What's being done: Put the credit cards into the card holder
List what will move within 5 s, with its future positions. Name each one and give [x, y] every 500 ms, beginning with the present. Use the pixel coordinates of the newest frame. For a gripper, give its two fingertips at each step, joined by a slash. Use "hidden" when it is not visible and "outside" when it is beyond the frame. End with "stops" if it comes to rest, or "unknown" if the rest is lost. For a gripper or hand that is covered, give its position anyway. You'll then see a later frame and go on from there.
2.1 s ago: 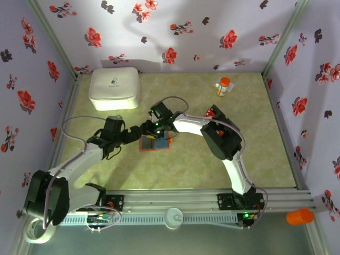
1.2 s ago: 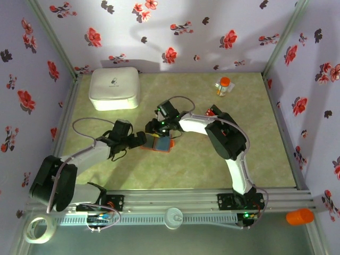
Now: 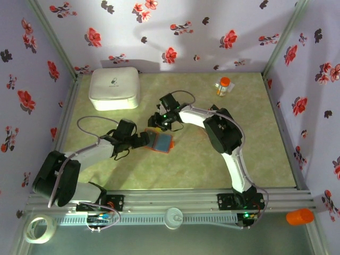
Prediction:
red credit card: hidden [210, 118] [210, 118] [210, 118] [210, 118] hidden [209, 121] [199, 120] [180, 121] [165, 127] [161, 130]
robot's right gripper: [149, 127]/[154, 129] [144, 132]/[149, 133] [155, 120]/[161, 121] [190, 123]/[198, 121] [200, 128]/[206, 124] [201, 130]/[205, 127] [202, 129]/[203, 129] [199, 122]/[200, 122] [179, 121]/[180, 121] [167, 127]/[167, 127] [163, 131]/[163, 132]

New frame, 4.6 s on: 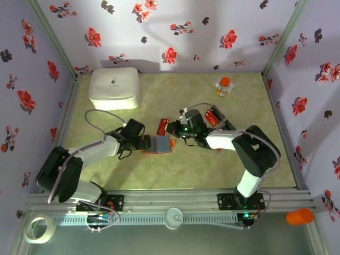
red credit card: [163, 127] [160, 131] [159, 135] [158, 137] [157, 139] [157, 142] [157, 144] stops
robot's right gripper: [166, 128]/[166, 128] [163, 132]/[163, 132] [162, 136]/[163, 136] [162, 138]/[162, 138] [160, 140]/[160, 140] [161, 144]/[161, 144] [161, 145]/[162, 145] [162, 145]/[162, 145] [161, 145]/[161, 145] [158, 145]/[159, 145] [162, 143]/[164, 143]

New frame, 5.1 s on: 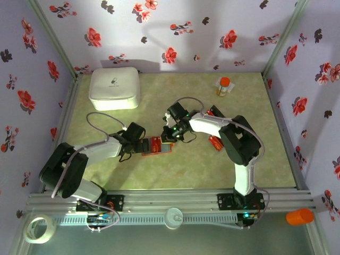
red credit card: [155, 145] [155, 145] [151, 145] [150, 145] [150, 145] [150, 145] [149, 145] [148, 145] [148, 145] [147, 146] [145, 147]
robot's right gripper: [162, 142]/[163, 143] [159, 145]/[159, 145] [153, 146]/[154, 146] [156, 141]/[156, 142] [157, 141]/[157, 141] [156, 143]/[156, 143] [153, 144]/[153, 144] [153, 143]/[154, 143] [155, 144]/[155, 144] [155, 146]/[155, 146] [152, 148]/[152, 148]

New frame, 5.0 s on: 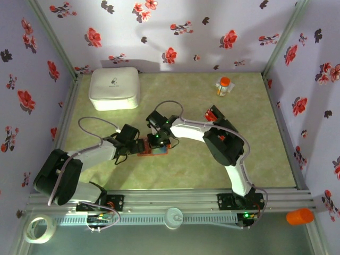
robot's left gripper: [122, 149]/[140, 145] [120, 148]/[138, 144] [117, 149]/[134, 144] [117, 150]/[134, 145] [117, 150]/[134, 145] [117, 150]/[134, 145] [117, 150]/[134, 145] [117, 150]/[134, 145] [117, 150]/[134, 145] [117, 149]/[135, 145] [120, 142]/[138, 137]
robot's right gripper: [152, 148]/[152, 148] [152, 148]/[152, 148] [152, 148]/[152, 148] [150, 148]/[151, 148] [148, 149]/[150, 148] [151, 147]/[152, 147] [150, 145]/[151, 145] [150, 146]/[150, 146] [149, 146]/[149, 146] [147, 145]/[150, 145] [160, 136]/[163, 136]

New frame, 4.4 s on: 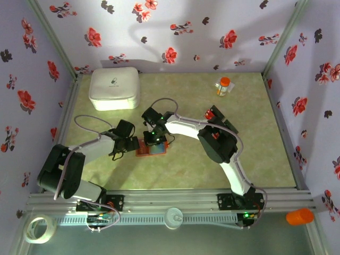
robot's left gripper: [117, 150]/[134, 145] [119, 147]/[137, 142] [126, 140]/[144, 135] [134, 142]/[152, 138] [136, 146]/[153, 142] [137, 146]/[154, 144] stops
robot's right gripper: [148, 146]/[149, 145] [155, 139]/[159, 138] [161, 134]/[162, 134] [161, 138]/[161, 138] [158, 139]/[159, 139] [157, 139]/[158, 139] [156, 138]/[159, 138] stops

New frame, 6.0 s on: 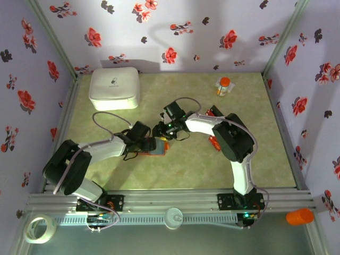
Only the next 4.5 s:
orange card holder: [151, 146] [151, 146] [151, 146] [151, 146] [151, 146] [151, 146] [151, 146] [152, 147] [167, 146] [167, 146]
red credit card: [142, 146] [142, 146] [142, 146] [142, 146] [142, 146] [142, 146] [142, 146] [144, 147] [159, 145] [159, 145]
robot's left gripper: [137, 146]/[152, 144] [127, 137]/[145, 132] [113, 135]/[130, 128] [114, 138]/[130, 130] [115, 141]/[132, 133] [123, 140]/[139, 134] [128, 139]/[145, 134] [130, 141]/[147, 135] stops
robot's right gripper: [153, 136]/[158, 138] [149, 137]/[155, 139] [136, 138]/[143, 140] [137, 142]/[144, 143] [141, 135]/[148, 136] [160, 135]/[167, 135] [166, 142]/[172, 142] [174, 143]/[174, 143] [186, 142]/[190, 142] [198, 129]/[205, 129]

